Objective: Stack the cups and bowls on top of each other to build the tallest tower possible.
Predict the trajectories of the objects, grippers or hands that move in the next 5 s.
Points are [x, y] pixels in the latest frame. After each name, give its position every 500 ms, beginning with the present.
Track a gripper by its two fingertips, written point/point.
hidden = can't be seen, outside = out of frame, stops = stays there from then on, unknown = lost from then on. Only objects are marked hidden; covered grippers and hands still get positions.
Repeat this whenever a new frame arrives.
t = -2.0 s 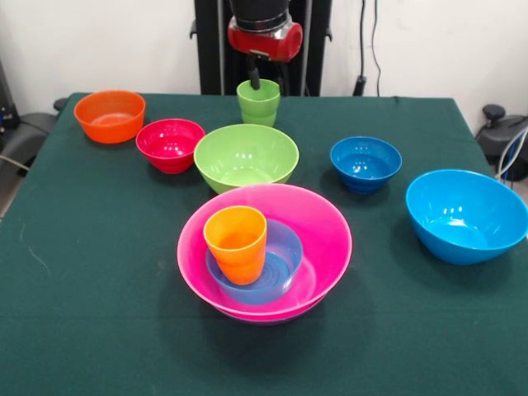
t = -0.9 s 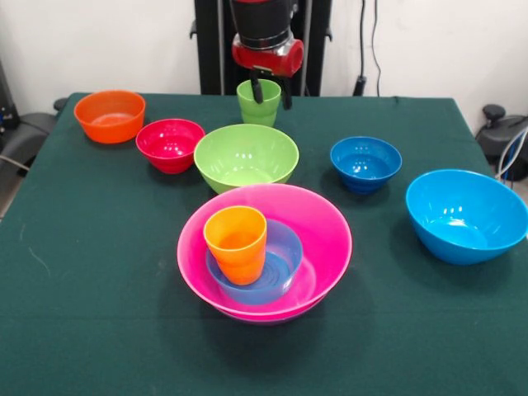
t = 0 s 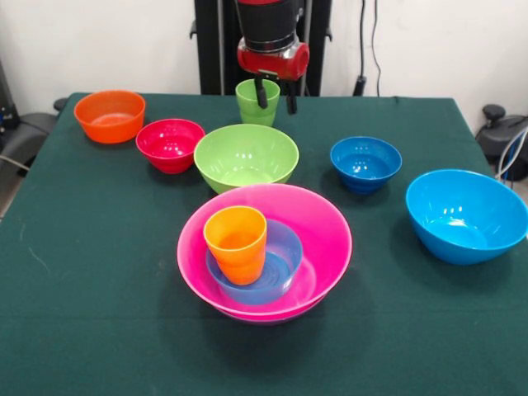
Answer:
gripper: [289, 112]/[268, 107] [284, 112]/[263, 107] [271, 107]/[250, 101] [264, 102]/[243, 96] [270, 96]/[249, 91] [277, 91]/[256, 85] [285, 91]/[264, 86] [295, 96]/[275, 92] [298, 100]/[282, 96] [284, 98]/[284, 98] [280, 97]/[280, 97]

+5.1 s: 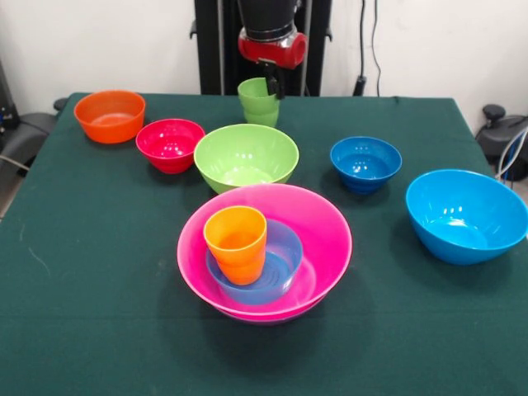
green cup: [259, 103] [239, 95] [226, 79] [220, 73] [215, 64] [215, 54] [216, 55] [217, 65] [206, 93] [203, 131] [213, 155]
gripper: [278, 97]/[278, 97] [258, 81]/[258, 81] [244, 62]/[244, 62] [239, 59]/[239, 59] [234, 48]/[234, 48] [236, 35]/[236, 35] [239, 35]/[239, 35] [244, 43]/[244, 43] [230, 73]/[230, 73] [228, 113]/[228, 113] [240, 138]/[240, 138]

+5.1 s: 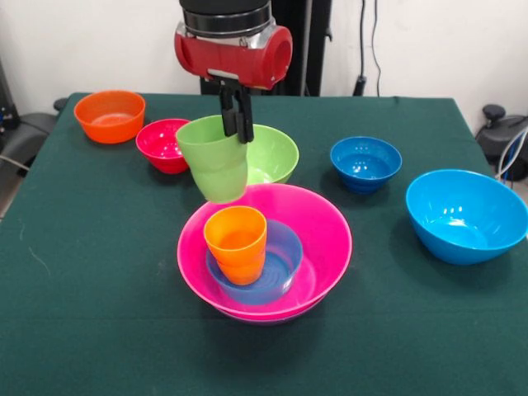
green cup: [214, 158] [221, 166] [224, 174] [224, 184] [224, 186] [225, 191] [226, 198] [229, 217] [233, 235] stops
gripper: [240, 140]/[240, 140] [245, 152]/[245, 152] [248, 161]/[248, 161] [248, 170]/[248, 170] [248, 171]/[248, 171] [250, 174]/[250, 174] [251, 185]/[251, 185] [253, 189]/[249, 188] [265, 195]/[235, 186] [263, 192]/[233, 183] [267, 160]/[234, 152]

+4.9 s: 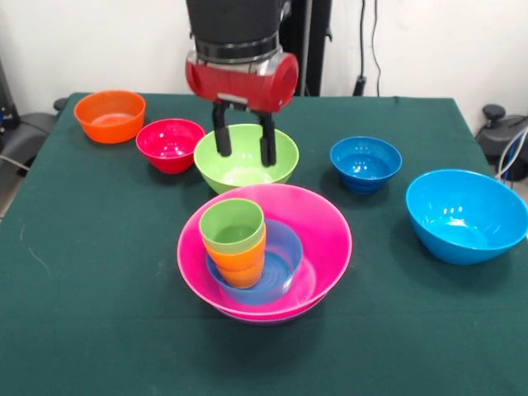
gripper: [262, 170]/[230, 161] [296, 145]/[262, 138] [325, 147]/[290, 141] [346, 153]/[311, 149] [369, 157]/[335, 153] [379, 147]/[346, 143] [379, 142]/[348, 137] [376, 145]/[345, 141] [373, 163]/[343, 158] [374, 167]/[345, 162] [377, 163]/[349, 158]

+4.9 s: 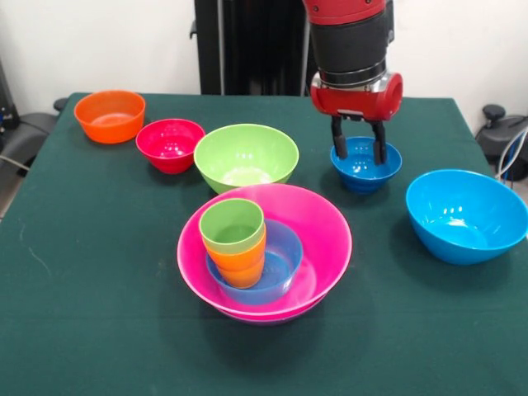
gripper: [377, 163]/[349, 158] [381, 157]/[353, 152] [398, 155]/[371, 151] [415, 157]/[387, 152] [427, 157]/[398, 154] [425, 157]/[396, 152] [394, 154]/[367, 148] [366, 150]/[342, 142] [367, 152]/[344, 144] [376, 157]/[355, 148] [393, 157]/[372, 149]

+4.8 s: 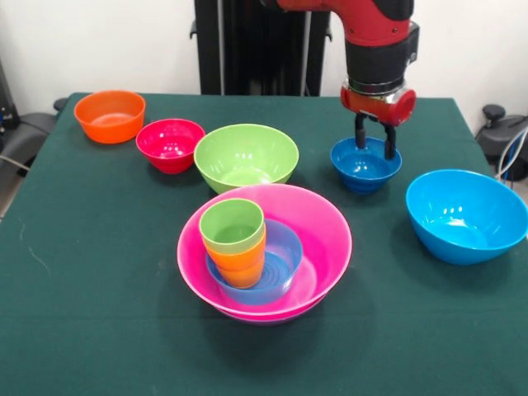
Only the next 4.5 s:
small dark blue bowl: [365, 164] [368, 163] [372, 160] [372, 160] [356, 158] [343, 158] [333, 162] [321, 151] [308, 122] [303, 109]
gripper: [380, 157]/[359, 149] [400, 157]/[379, 148] [418, 155]/[396, 146] [421, 157]/[399, 148] [401, 166]/[380, 157] [367, 176]/[361, 174] [359, 176]/[359, 176] [350, 165]/[350, 165] [337, 126]/[337, 126] [329, 106]/[329, 106]

